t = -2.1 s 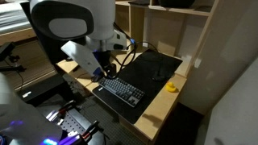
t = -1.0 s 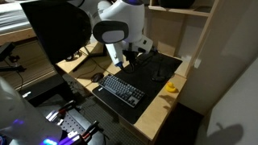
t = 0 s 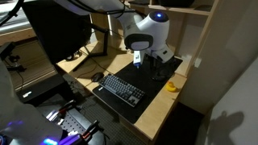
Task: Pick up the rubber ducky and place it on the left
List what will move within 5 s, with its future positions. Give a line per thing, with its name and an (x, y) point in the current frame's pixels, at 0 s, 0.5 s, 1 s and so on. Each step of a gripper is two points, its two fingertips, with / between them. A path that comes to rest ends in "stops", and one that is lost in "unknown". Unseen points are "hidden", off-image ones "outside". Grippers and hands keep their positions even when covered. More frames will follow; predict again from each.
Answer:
yellow rubber duck: (171, 87) (171, 87) (171, 87) (171, 87) (171, 87) (171, 86) (169, 79) (161, 75) (150, 72) (135, 69) (119, 66)
gripper: (153, 75)/(152, 64) (158, 81)/(162, 71) (166, 82)/(172, 74) (165, 90)/(173, 83) (168, 88)/(175, 83) (170, 86)/(173, 84) (169, 80)/(170, 78) (159, 73)/(160, 71) (148, 73)/(148, 71) (131, 68)/(130, 66) (120, 68)/(120, 66)

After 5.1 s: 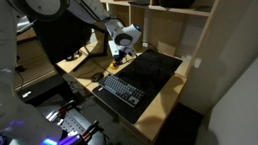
yellow rubber duck: (114, 65) (109, 65) (109, 65) (110, 64) (110, 64) (110, 64) stops
gripper: (115, 66)/(114, 64) (110, 66)/(109, 64) (106, 67)/(105, 66) (110, 64)/(108, 63) (110, 63)/(109, 62) (110, 64)/(109, 63) (110, 65)/(108, 62) (110, 65)/(105, 61) (107, 65)/(104, 60) (108, 65)/(106, 60) (113, 58)/(111, 52)

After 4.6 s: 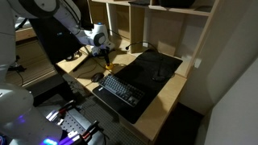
gripper: (108, 65)/(106, 60) (116, 53)/(113, 47) (114, 44)/(111, 38) (100, 44)/(100, 38) (92, 77)/(97, 66) (92, 81)/(98, 71) (95, 90)/(101, 82) (93, 90)/(100, 82) (92, 89)/(99, 81) stops

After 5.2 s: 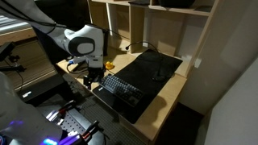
gripper: (91, 89)/(99, 82) (91, 89)/(99, 82) (101, 96)/(109, 89) (100, 95)/(109, 88) (100, 95)/(108, 88) (99, 95)/(108, 88) (98, 95)/(107, 89) (101, 93)/(110, 86) (94, 96)/(105, 91) (94, 93)/(105, 89) (93, 93)/(104, 90)

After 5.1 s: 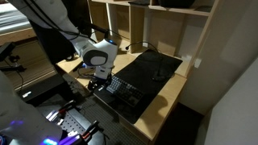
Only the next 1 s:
gripper: (93, 93)/(104, 90) (96, 94)/(107, 90) (102, 92)/(113, 90)

